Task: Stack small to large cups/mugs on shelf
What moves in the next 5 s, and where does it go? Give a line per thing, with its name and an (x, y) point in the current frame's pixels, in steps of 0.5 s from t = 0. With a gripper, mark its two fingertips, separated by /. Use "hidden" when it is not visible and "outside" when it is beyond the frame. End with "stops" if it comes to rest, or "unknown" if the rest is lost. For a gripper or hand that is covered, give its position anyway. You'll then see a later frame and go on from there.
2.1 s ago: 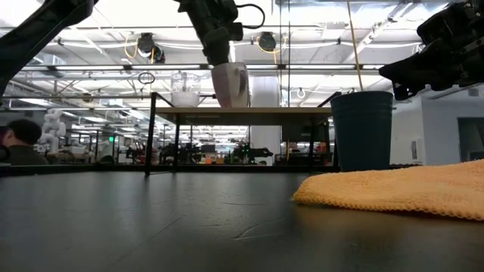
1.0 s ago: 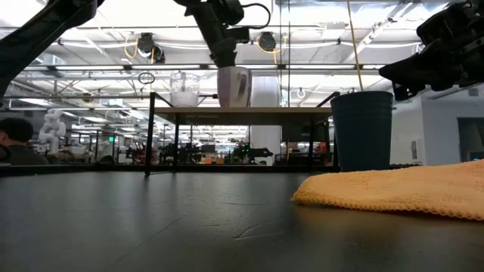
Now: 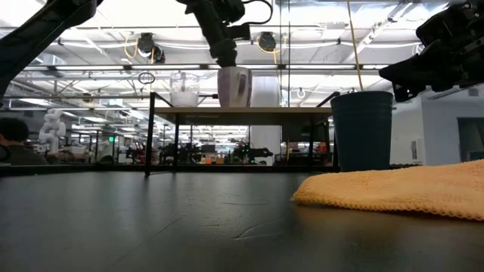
left gripper: (232, 76)/(230, 79) (234, 76)/(232, 79) (235, 76)/(233, 79) (235, 76)/(233, 79) (240, 72)/(237, 76) (242, 71)/(238, 76) (244, 69)/(239, 75) (241, 58)/(235, 61) (237, 44)/(231, 42) outside outside

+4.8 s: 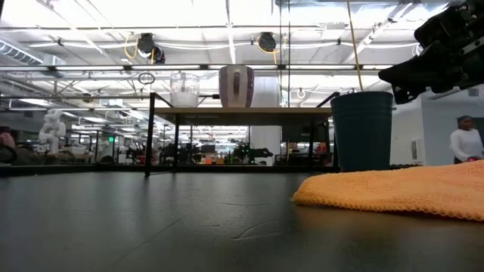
left gripper: outside outside outside outside outside outside (132, 0)/(108, 17) (134, 23)/(107, 45) (135, 51)/(106, 78) (121, 57)/(106, 87) (114, 64)/(104, 94)

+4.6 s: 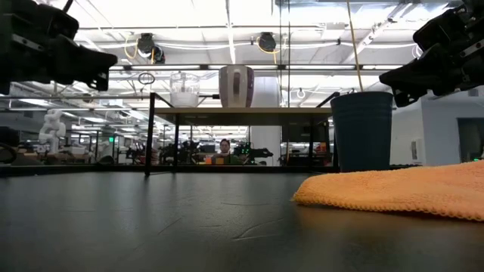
left gripper: (117, 59)/(106, 90) (113, 66)/(104, 95) (109, 73)/(102, 101) (107, 78)/(101, 104) (107, 78)/(101, 104) (107, 78)/(101, 105) (107, 79)/(101, 106) (107, 78)/(101, 105) (107, 78)/(101, 105) (107, 77)/(101, 104) (109, 81)/(102, 109)
right gripper: (379, 78)/(398, 107) (379, 75)/(397, 104) (378, 73)/(396, 101) (379, 60)/(397, 87) (381, 40)/(399, 63) (381, 50)/(386, 55) (378, 55)/(365, 42) (365, 68)/(358, 50) (371, 75)/(364, 72) (392, 75)/(371, 86) (389, 87)/(369, 97)

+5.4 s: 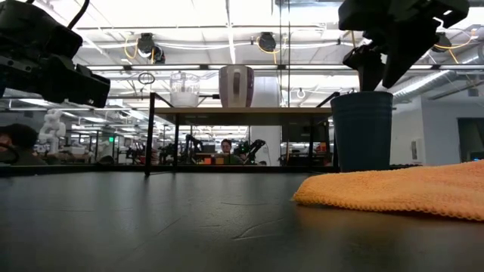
dark teal cup: (362, 132) (362, 132) (362, 132) (361, 132) (357, 134) (355, 128) (353, 123) (351, 118) (355, 89) (365, 71) (375, 67)
right gripper: (386, 88)/(368, 99) (383, 97)/(367, 106) (382, 99)/(367, 107) (377, 102)/(368, 107) (372, 103)/(368, 105) (371, 95)/(368, 96) (370, 89)/(367, 89) (368, 84)/(366, 85) (374, 55)/(370, 57) (389, 38)/(384, 41) (405, 37)/(400, 41)

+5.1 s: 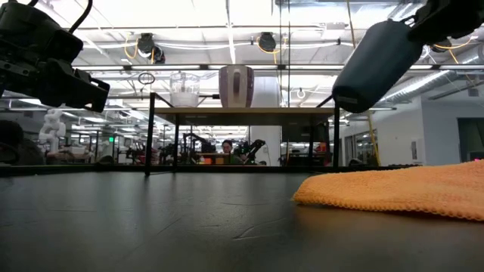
dark teal cup: (377, 66) (378, 67) (372, 76) (370, 90) (367, 80) (355, 45) (343, 24) (328, 22) (314, 20) (304, 49) (296, 67)
right gripper: (408, 37)/(403, 41) (413, 39)/(407, 42) (408, 48)/(402, 52) (408, 62)/(402, 65) (406, 55)/(400, 58) (395, 24)/(390, 28) (378, 4)/(374, 9) (354, 2)/(350, 5) (329, 0)/(327, 2) (312, 27)/(312, 29) (300, 46)/(301, 48)

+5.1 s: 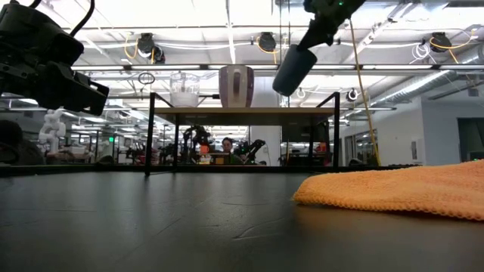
dark teal cup: (294, 70) (294, 75) (295, 76) (295, 77) (295, 78) (296, 83) (292, 83) stops
right gripper: (298, 50)/(299, 52) (295, 53)/(296, 55) (295, 54)/(296, 56) (296, 54)/(296, 56) (296, 54)/(297, 56) (296, 60)/(297, 63) (293, 60)/(293, 63) (289, 62)/(290, 64) (289, 63)/(290, 65) (297, 56)/(300, 57) (319, 34)/(323, 31)

